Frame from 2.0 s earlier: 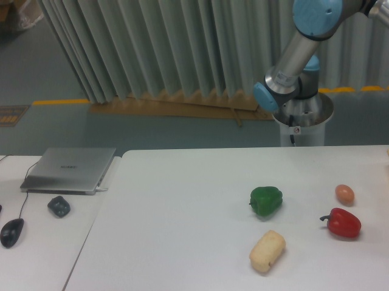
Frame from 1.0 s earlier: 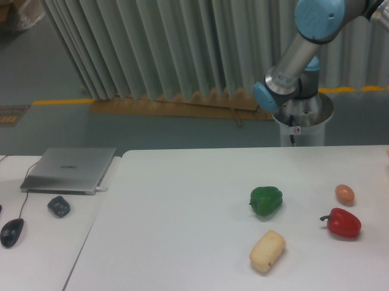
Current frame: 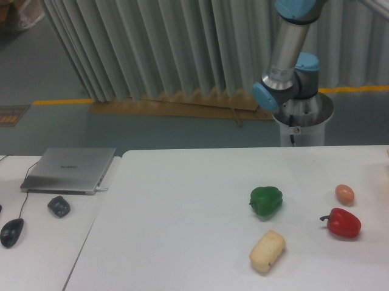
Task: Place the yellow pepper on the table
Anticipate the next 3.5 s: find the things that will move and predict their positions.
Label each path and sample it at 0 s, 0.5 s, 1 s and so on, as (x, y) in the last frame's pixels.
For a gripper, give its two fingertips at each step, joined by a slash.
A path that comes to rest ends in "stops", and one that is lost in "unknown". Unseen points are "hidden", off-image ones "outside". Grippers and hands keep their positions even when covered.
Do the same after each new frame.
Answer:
gripper: outside outside outside/(387, 247) outside/(370, 243) outside/(364, 213) outside/(385, 167) outside outside

